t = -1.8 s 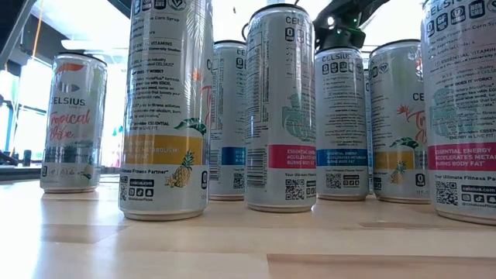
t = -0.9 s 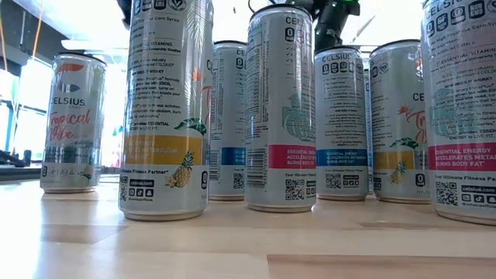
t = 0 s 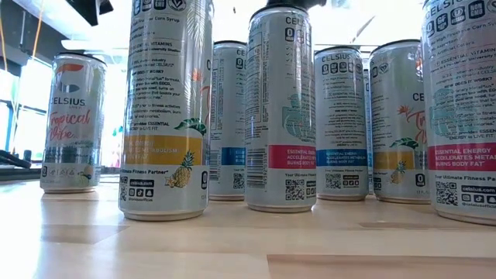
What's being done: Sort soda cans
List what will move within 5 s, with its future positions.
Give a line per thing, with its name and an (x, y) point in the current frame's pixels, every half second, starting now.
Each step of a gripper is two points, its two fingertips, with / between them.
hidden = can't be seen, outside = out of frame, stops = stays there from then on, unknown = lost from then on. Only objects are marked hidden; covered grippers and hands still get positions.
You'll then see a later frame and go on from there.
Celsius Tropical Vibe can: (74, 122) (74, 122) (74, 122) (74, 122) (74, 122) (74, 122) (74, 122) (74, 122) (74, 122) (74, 122) (71, 105)
robot's left gripper: (95, 26)/(76, 2) (108, 35)/(75, 5) (97, 35)/outside (92, 59)/(65, 34) (99, 62)/(72, 37) (102, 65)/(79, 35) (102, 63)/(66, 33) (109, 81)/(70, 66) (107, 88)/(71, 72) (104, 99)/(67, 85) (99, 101)/(72, 92)
robot's right gripper: (253, 31)/(253, 31) (257, 31)/(262, 42) (265, 26)/(273, 51) (272, 43)/(281, 60) (272, 44)/(281, 60) (277, 48)/(286, 64) stops

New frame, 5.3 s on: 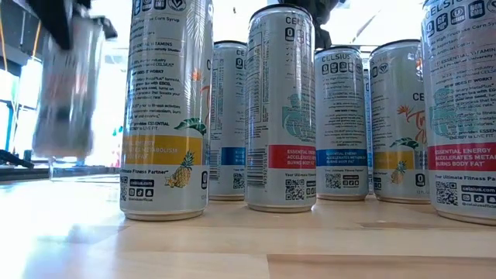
Celsius Tropical Vibe can: (68, 87) (138, 16) (147, 74) (140, 112) (134, 138) (131, 142) stops
robot's left gripper: (94, 67)/(73, 48) (128, 0)/outside (139, 77)/(146, 75) (127, 119)/(137, 119) (129, 122)/(143, 123) (129, 122)/(144, 123) (136, 103)/(151, 102) (154, 61)/(167, 45) (166, 11)/outside (158, 34)/(145, 4) (165, 59)/(150, 38)
robot's right gripper: (275, 54)/(286, 70) (282, 54)/(291, 70) (280, 55)/(291, 71) (277, 53)/(288, 69) (272, 50)/(284, 67) (271, 49)/(283, 66) (271, 49)/(283, 66) (271, 48)/(282, 65) (274, 48)/(285, 67) (274, 47)/(286, 67) (269, 44)/(282, 65)

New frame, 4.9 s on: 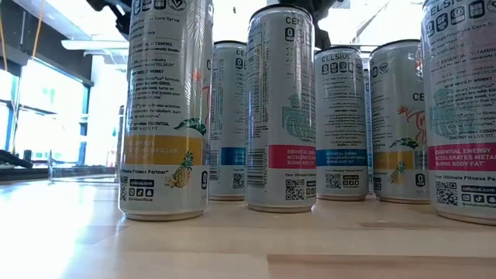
clear plastic bin: (114, 148) (114, 148) (114, 148) (114, 148) (112, 148) (109, 148) (106, 148) stops
robot's left gripper: (165, 49)/(147, 19) (181, 46)/(170, 24) (173, 68)/(156, 46) (174, 83)/(159, 65) (171, 95)/(158, 77) (177, 99)/(169, 85) (154, 42)/(157, 36) (138, 55)/(145, 55) (155, 94)/(166, 94) (150, 115)/(163, 113) (144, 122)/(160, 121)

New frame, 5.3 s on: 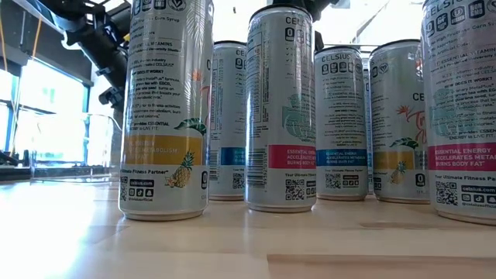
robot's left gripper: (148, 121)/(166, 117) (148, 116)/(166, 111) (147, 105)/(165, 101) (162, 77)/(174, 64) (164, 54)/(167, 23) (141, 12)/outside outside (173, 3)/outside outside (194, 14)/outside outside
robot's right gripper: (262, 45)/(275, 65) (262, 45)/(275, 65) (262, 45)/(275, 65) (260, 41)/(273, 62) (262, 40)/(273, 61) (262, 36)/(276, 60) (295, 20)/(304, 45) (303, 12)/(307, 38) (303, 14)/(308, 40) stops

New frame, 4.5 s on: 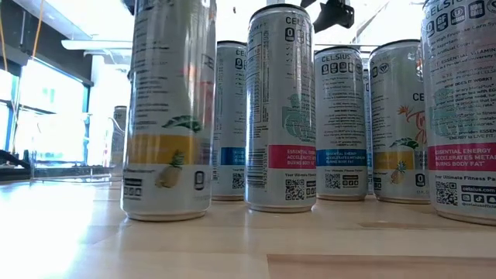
Celsius can with yellow band and pineapple: (171, 99) (171, 99) (172, 99) (171, 99) (169, 98) (162, 88) (124, 73) (95, 67) (99, 100) (114, 126) (109, 138)
robot's left gripper: (195, 15)/outside outside (199, 22)/outside (198, 43)/outside (195, 60)/(178, 9) (176, 26)/outside outside (101, 55)/(112, 48) (100, 81)/(116, 79) (114, 106)/(130, 107) (108, 113)/(125, 116)
robot's right gripper: (301, 17)/(308, 41) (301, 17)/(308, 41) (301, 17)/(308, 41) (302, 17)/(308, 41) (302, 17)/(308, 41) (302, 17)/(308, 41) (298, 19)/(306, 42) (274, 8)/(289, 32) (274, 17)/(288, 38) (277, 24)/(286, 44) (273, 20)/(283, 41)

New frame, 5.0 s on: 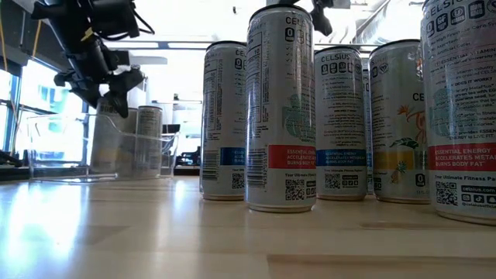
robot's left gripper: (108, 113)/(125, 116) (102, 115)/(130, 117) (104, 102)/(133, 98) (93, 90)/(122, 83) (129, 55)/(150, 32) (195, 23)/outside (214, 15)/outside outside outside (259, 16)/outside outside
robot's right gripper: (273, 20)/(283, 41) (273, 19)/(283, 40) (273, 20)/(283, 41) (273, 20)/(283, 41) (274, 23)/(284, 43) (272, 13)/(281, 32) (276, 1)/(282, 25) outside/(329, 23) outside/(410, 21) (387, 2)/(380, 28) outside/(469, 11)

